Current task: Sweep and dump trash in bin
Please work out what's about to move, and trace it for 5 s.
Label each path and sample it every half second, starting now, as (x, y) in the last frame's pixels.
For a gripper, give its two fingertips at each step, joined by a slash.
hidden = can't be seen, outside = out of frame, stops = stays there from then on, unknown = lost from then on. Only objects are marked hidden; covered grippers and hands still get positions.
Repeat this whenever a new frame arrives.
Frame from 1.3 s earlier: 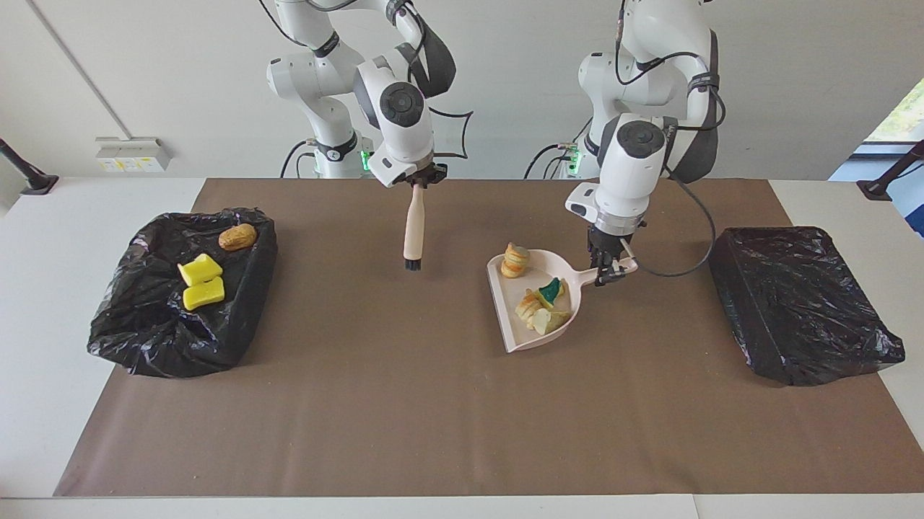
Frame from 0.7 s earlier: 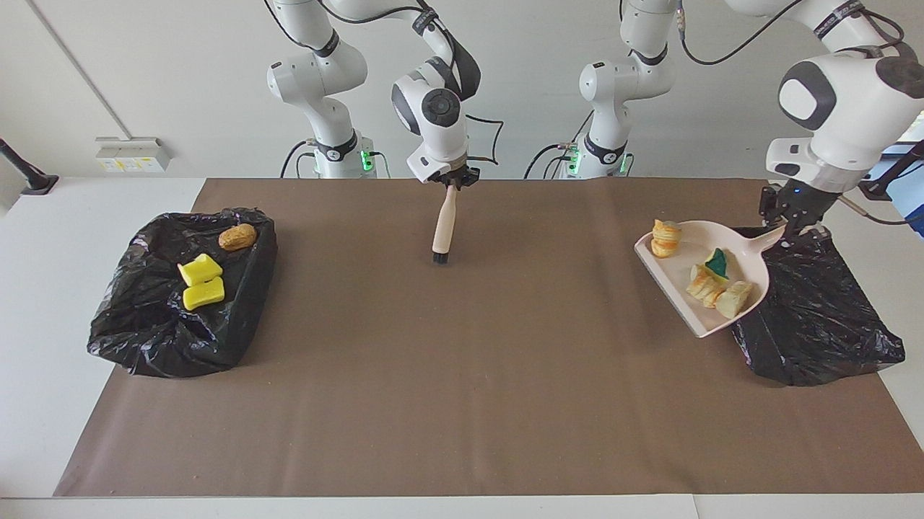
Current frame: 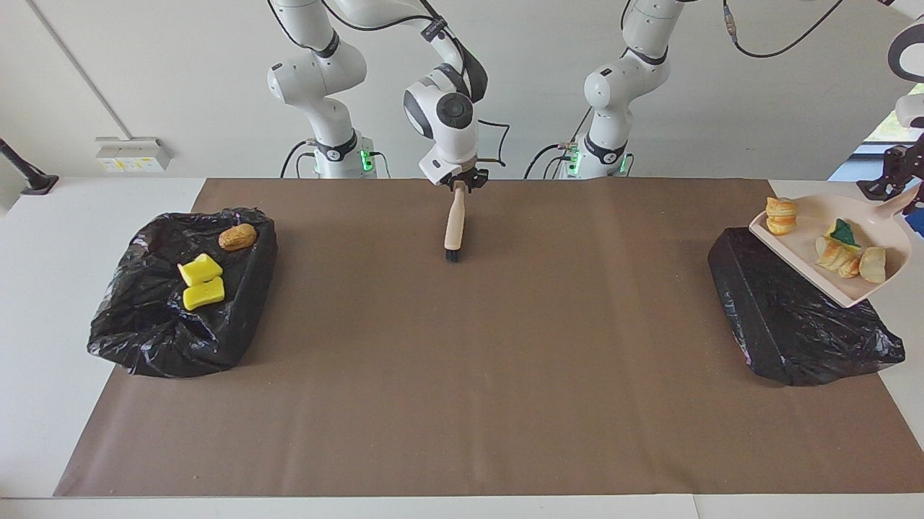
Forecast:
pink dustpan: (836, 245) (857, 255) (868, 261) (884, 257) (885, 255) (840, 271) (754, 298) (661, 325) (559, 344) (515, 355) (486, 360)
small croissant: (781, 216) (795, 229) (774, 250) (759, 265) stops
pale pastry: (834, 254) (851, 265) (850, 271) (795, 291) stops
striped bread roll: (866, 264) (884, 282) (873, 289) (822, 331) stops
green and yellow sponge: (842, 235) (860, 245) (865, 250) (837, 259) (791, 272) stops
robot's left gripper: (894, 201)/(910, 211) outside outside outside outside (916, 214)/outside (807, 235)/(825, 243) (671, 258)/(687, 263) (545, 281)/(559, 284) (513, 295)/(528, 296) (473, 302)/(487, 303)
robot's right gripper: (454, 189)/(469, 190) (436, 205)/(473, 207) (388, 209)/(431, 214) (331, 183)/(379, 188) (236, 165)/(287, 169) (199, 160)/(249, 163) (191, 155)/(240, 159) (207, 156)/(257, 158) stops

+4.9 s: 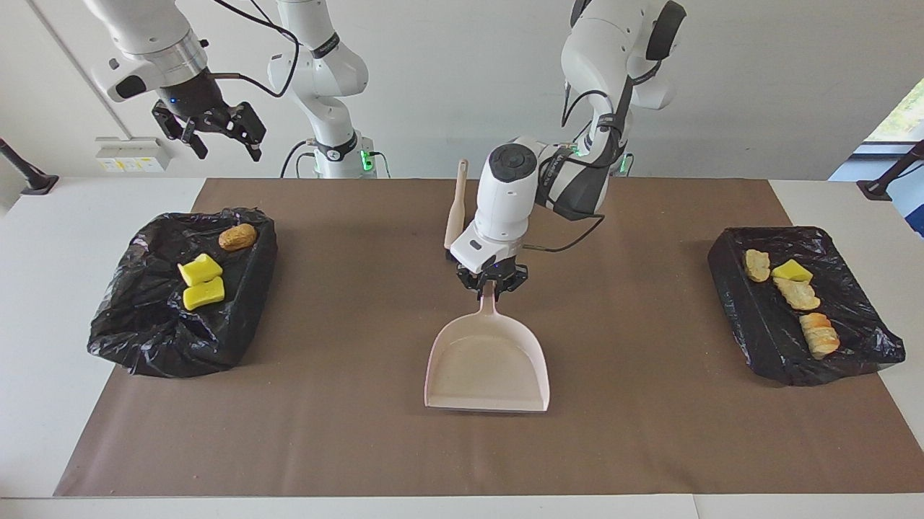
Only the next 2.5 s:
pink dustpan: (488, 359) (476, 364) stops
robot's left gripper: (478, 299)/(493, 300) (459, 308)/(473, 308) (459, 312)/(492, 310) (527, 288)/(572, 289) (656, 232)/(709, 239) (726, 185)/(781, 192)

